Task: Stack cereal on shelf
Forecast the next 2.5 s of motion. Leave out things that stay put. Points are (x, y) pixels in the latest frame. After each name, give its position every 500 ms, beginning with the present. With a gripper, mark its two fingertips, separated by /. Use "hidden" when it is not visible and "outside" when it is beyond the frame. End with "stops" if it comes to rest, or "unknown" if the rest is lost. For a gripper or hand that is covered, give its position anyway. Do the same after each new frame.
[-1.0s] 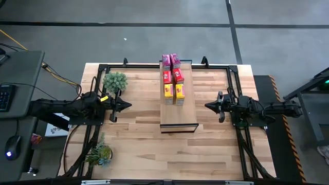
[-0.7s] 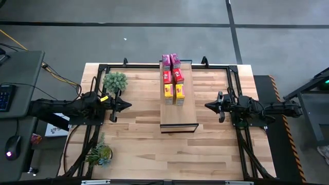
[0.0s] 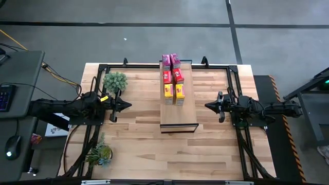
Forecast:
robot's left gripper: (132, 105)/(132, 105) (132, 105)/(132, 105) (130, 105)/(130, 105) (125, 104)/(125, 104) stops

